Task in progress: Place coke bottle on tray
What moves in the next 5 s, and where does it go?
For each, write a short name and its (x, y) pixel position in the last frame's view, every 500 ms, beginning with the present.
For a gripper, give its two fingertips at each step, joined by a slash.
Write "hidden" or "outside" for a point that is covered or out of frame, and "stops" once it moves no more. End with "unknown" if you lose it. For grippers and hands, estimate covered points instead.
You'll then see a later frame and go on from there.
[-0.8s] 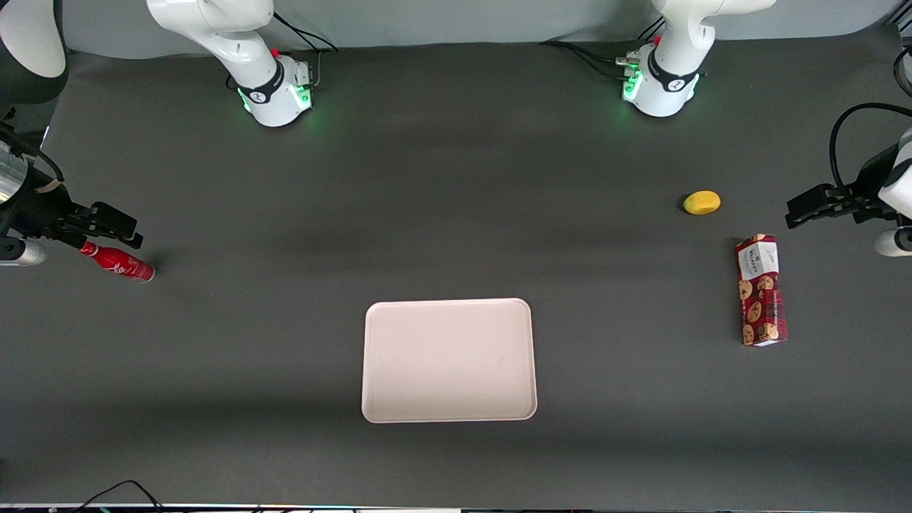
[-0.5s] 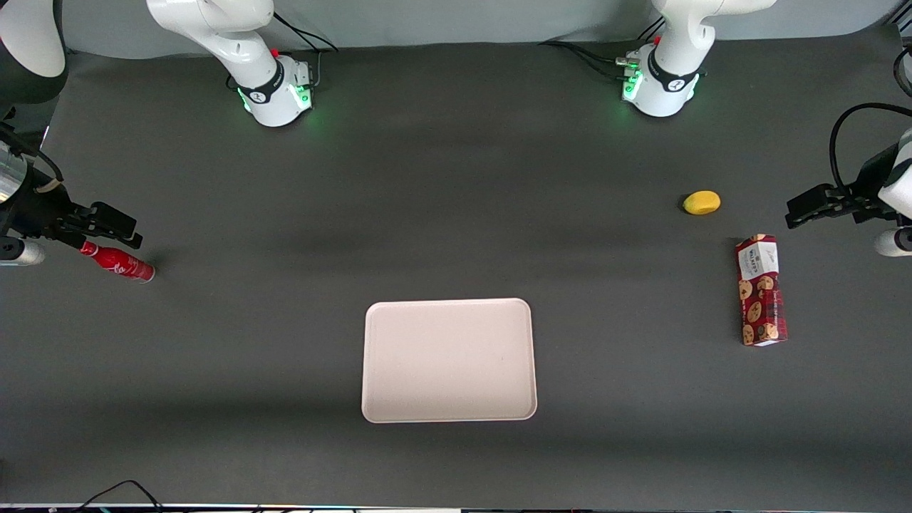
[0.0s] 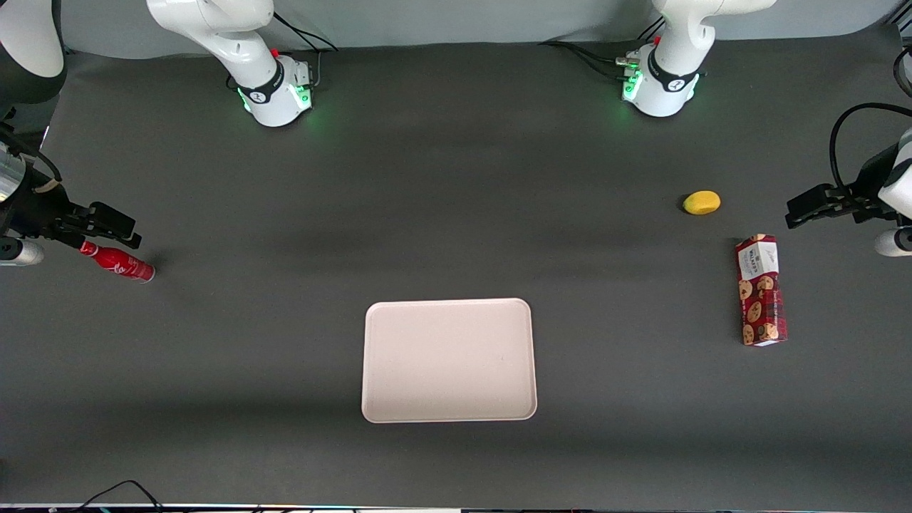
gripper: (87, 244)/(138, 244) (88, 242)/(140, 242) (83, 238)/(135, 240) (49, 240)/(97, 238) (66, 237)/(108, 232) (70, 235)/(112, 227) (75, 244)/(116, 235) (75, 257)/(116, 246) (83, 253)/(120, 241) (87, 255)/(114, 245) (93, 253)/(106, 248)

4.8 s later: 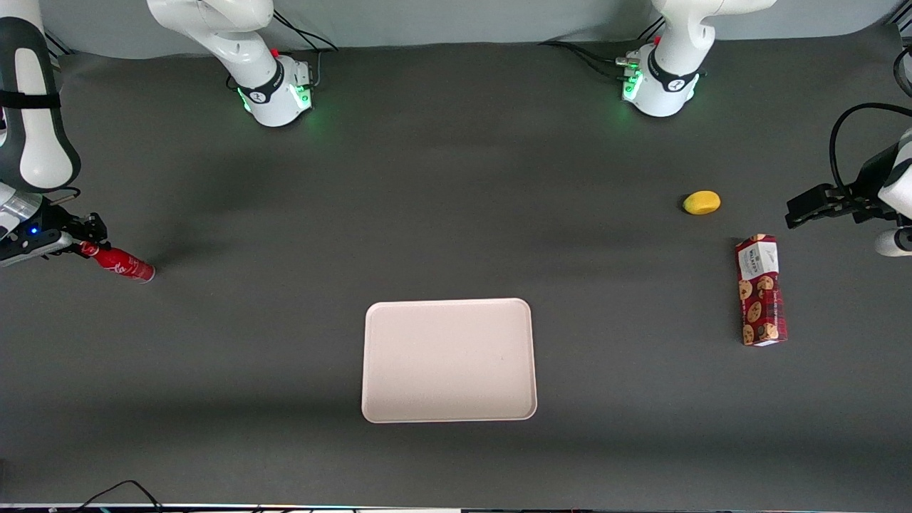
red coke bottle: (118, 262) (99, 261) (79, 259) (72, 259) (217, 279) (336, 317) (378, 347) (385, 351) stops
gripper: (90, 254)/(110, 247) (93, 249)/(106, 244) (36, 254)/(51, 246) (17, 248)/(36, 240) (188, 268)/(206, 265) (312, 303)/(328, 302) (357, 336)/(372, 336) (367, 341)/(381, 340) (355, 342)/(389, 341) (349, 345)/(393, 344) (247, 300)/(298, 297)

